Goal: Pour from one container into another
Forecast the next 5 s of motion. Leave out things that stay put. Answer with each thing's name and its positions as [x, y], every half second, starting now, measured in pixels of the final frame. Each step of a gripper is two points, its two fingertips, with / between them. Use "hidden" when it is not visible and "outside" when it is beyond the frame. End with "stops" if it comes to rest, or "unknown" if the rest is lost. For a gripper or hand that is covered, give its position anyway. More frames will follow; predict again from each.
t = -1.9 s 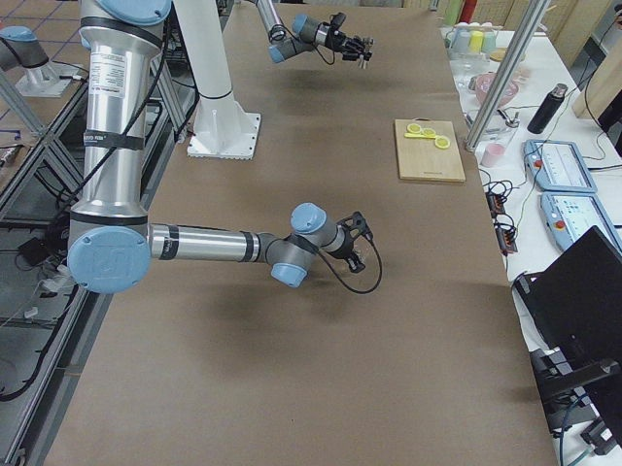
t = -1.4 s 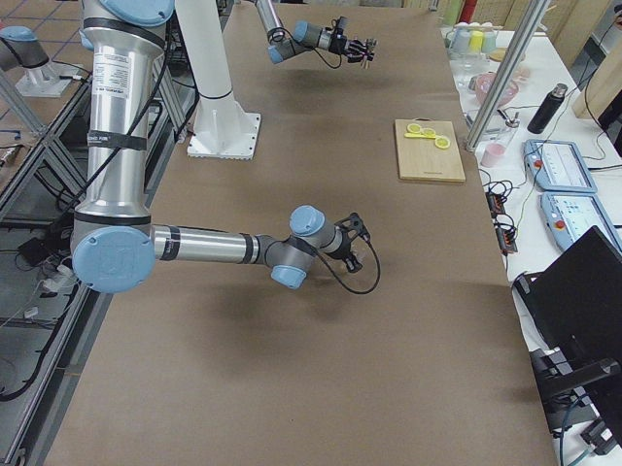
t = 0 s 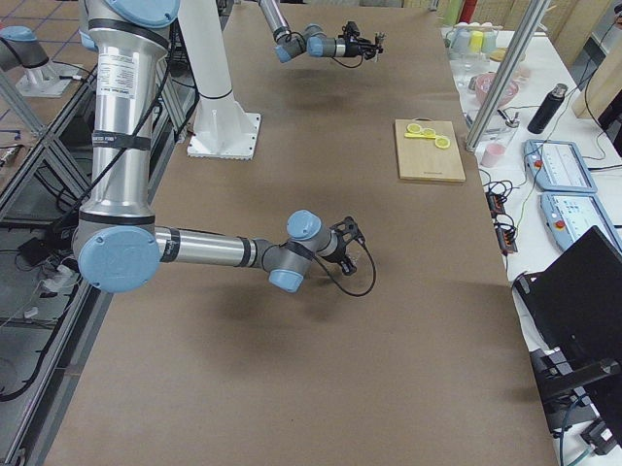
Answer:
metal jigger: [378, 48] [378, 48] [379, 48] [379, 49] [379, 53] [379, 55] [378, 57] stops
robot's right gripper: [348, 259]/[355, 270] [344, 253]/[356, 274] [340, 251]/[353, 273] [325, 257]/[336, 281] [308, 275]/[317, 303] [302, 310]/[307, 343] [307, 338]/[308, 375] [333, 308]/[335, 344] [326, 299]/[328, 334] [326, 301]/[328, 336] [319, 307]/[321, 342]

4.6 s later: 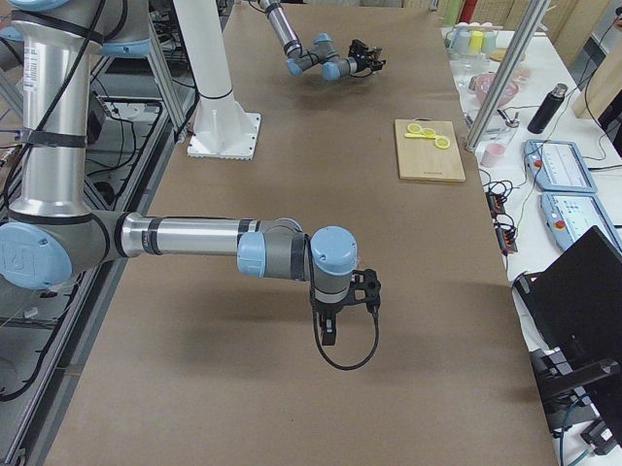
robot's left gripper: [372, 55]/[384, 63] [371, 51]/[383, 59] [366, 39]/[378, 48] [367, 32]/[379, 42] [367, 29]/[377, 42] [364, 38]/[369, 55] [356, 60]/[353, 77] [349, 70]/[339, 85] [358, 61]/[342, 74] [367, 49]/[352, 61] [377, 31]/[366, 42]

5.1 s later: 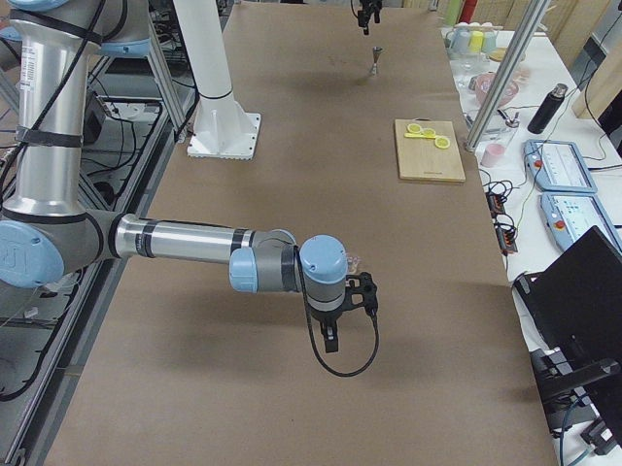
robot's left gripper: [376, 27]/[366, 38] [369, 15]/[361, 24] [357, 8]/[352, 15] [346, 1]/[343, 8] outside/[332, 3] outside/[325, 3] stops

